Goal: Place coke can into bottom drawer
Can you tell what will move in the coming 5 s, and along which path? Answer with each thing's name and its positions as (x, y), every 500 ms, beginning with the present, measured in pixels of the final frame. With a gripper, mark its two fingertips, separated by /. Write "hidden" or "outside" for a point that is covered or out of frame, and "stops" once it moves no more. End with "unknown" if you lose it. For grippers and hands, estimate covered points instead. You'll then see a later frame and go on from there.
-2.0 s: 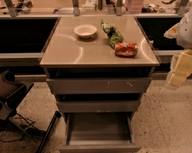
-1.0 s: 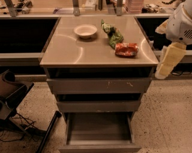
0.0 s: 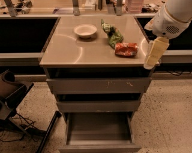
red coke can: (126, 49) (126, 49) (126, 49) (126, 49) (126, 49) (126, 49) (126, 50) (126, 50) (126, 51) (127, 53) (133, 51)
robot gripper: (148, 67)/(145, 28) (136, 58)/(137, 23) (130, 55)/(132, 23) (127, 55)/(128, 26) (125, 59)/(126, 33) (124, 59)/(125, 37) (122, 56)/(123, 42) (122, 55)/(123, 44) (122, 56)/(123, 46) (123, 57)/(124, 47) (128, 56)/(129, 44)

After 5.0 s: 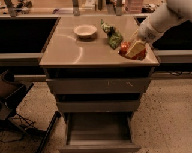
red coke can: (133, 51) (134, 51) (131, 54) (129, 65) (130, 74) (121, 88) (109, 113) (108, 122) (107, 121) (111, 121) (111, 125)
robot gripper: (128, 56)/(129, 44) (128, 57)/(129, 43) (125, 60)/(124, 46) (123, 73)/(123, 54) (124, 80)/(124, 63) (116, 95)/(116, 79) (106, 118)/(106, 105) (104, 126)/(105, 114) (103, 125)/(104, 114) (107, 124)/(108, 114) (108, 128)/(109, 118)

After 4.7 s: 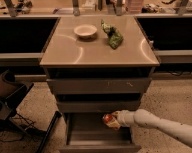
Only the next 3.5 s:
red coke can: (112, 122) (111, 126) (108, 129) (104, 131) (102, 131) (102, 130) (102, 129) (103, 128)
robot gripper: (108, 125)/(110, 115) (108, 129)/(109, 120) (105, 132)/(107, 123) (101, 133)/(103, 125) (99, 133)/(102, 125) (99, 133)/(102, 124) (100, 132)/(102, 123) (100, 132)/(103, 123)

